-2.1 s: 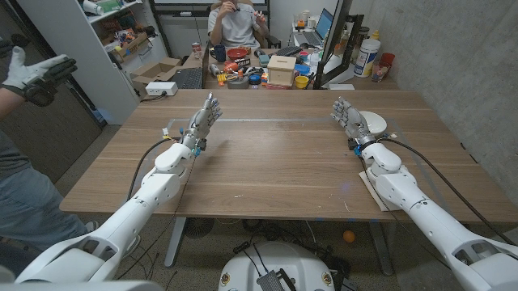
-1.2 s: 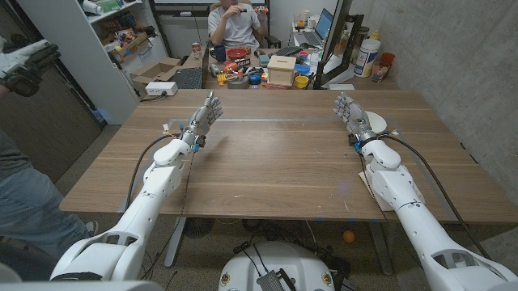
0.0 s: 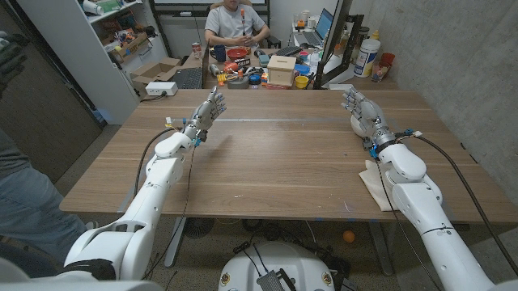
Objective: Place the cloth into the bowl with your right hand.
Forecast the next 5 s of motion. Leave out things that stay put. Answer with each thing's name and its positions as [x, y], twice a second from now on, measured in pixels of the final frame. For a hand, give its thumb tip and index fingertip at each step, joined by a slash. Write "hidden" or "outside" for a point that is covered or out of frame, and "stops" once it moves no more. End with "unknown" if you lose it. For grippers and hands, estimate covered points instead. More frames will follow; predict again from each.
left robot hand: [216, 86]/[222, 95] [217, 83]/[224, 91] [221, 82]/[228, 89] [227, 80]/[234, 88] [230, 79]/[237, 87] [231, 78]/[238, 86] [231, 78]/[239, 86] [232, 80]/[239, 88] [232, 81]/[240, 90] stops
right robot hand: [350, 87]/[345, 92] [358, 96]/[353, 100] [365, 106]/[361, 112] [370, 121]/[367, 117] [369, 138]/[369, 125] [365, 156]/[366, 137] [365, 167]/[368, 146] [366, 179]/[373, 154] [373, 184]/[378, 157] [378, 185]/[383, 164] [384, 186]/[387, 170]
gloved human hand on the right: [2, 34]/[23, 38] [2, 31]/[24, 38] outside outside outside outside outside [3, 120]/[26, 119] [9, 128]/[31, 126] [13, 135]/[31, 135] [16, 143]/[31, 144]

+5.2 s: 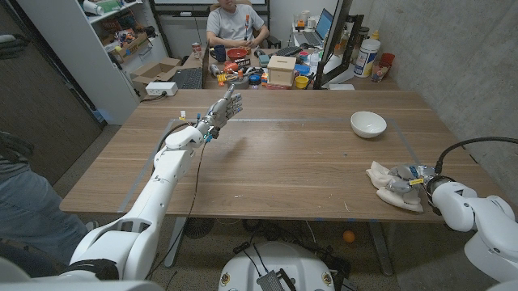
white cloth: [394, 188] [394, 186] [393, 181] [391, 168] [386, 153] [386, 135] [383, 113] [377, 95] [374, 87] stops
right robot hand: [386, 187]/[389, 173] [384, 177]/[387, 165] [382, 165]/[384, 155] [381, 149]/[383, 140] [381, 129]/[382, 120] [383, 108]/[382, 98] [380, 86]/[380, 76] [375, 67]/[376, 59] [372, 59]/[371, 51] [372, 61]/[371, 53] [371, 63]/[370, 55]
gloved human hand on the right: [18, 145]/[32, 148] [13, 133]/[25, 137] [10, 126]/[21, 130] outside outside outside outside outside [27, 24]/[53, 27] [41, 33]/[66, 38] [55, 42]/[79, 49]

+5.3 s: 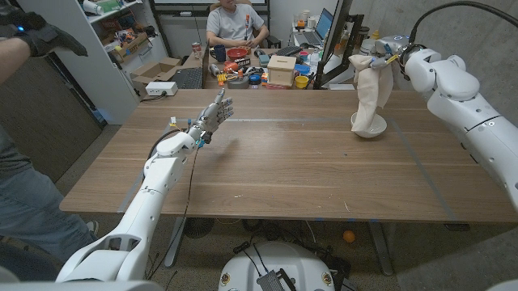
white cloth: [372, 89] [371, 99] [371, 110] [371, 120] [370, 124] stops
right robot hand: [371, 65]/[370, 56] [370, 78]/[369, 70] [369, 91]/[369, 83] [367, 104]/[368, 97] [365, 111]/[366, 104] [363, 117]/[365, 110] [364, 119]/[363, 112] [364, 119]/[361, 111] [361, 118]/[359, 108] [360, 110]/[360, 98] [356, 94]/[359, 81]
gloved human hand on the right: [63, 47]/[87, 55] [65, 60]/[87, 67] [67, 74]/[87, 80] [69, 87]/[87, 92] [79, 97]/[95, 97] [90, 106]/[103, 102] [92, 107]/[109, 99] [81, 100]/[112, 92] [73, 90]/[110, 81] [62, 69]/[95, 61] [38, 31]/[66, 33]

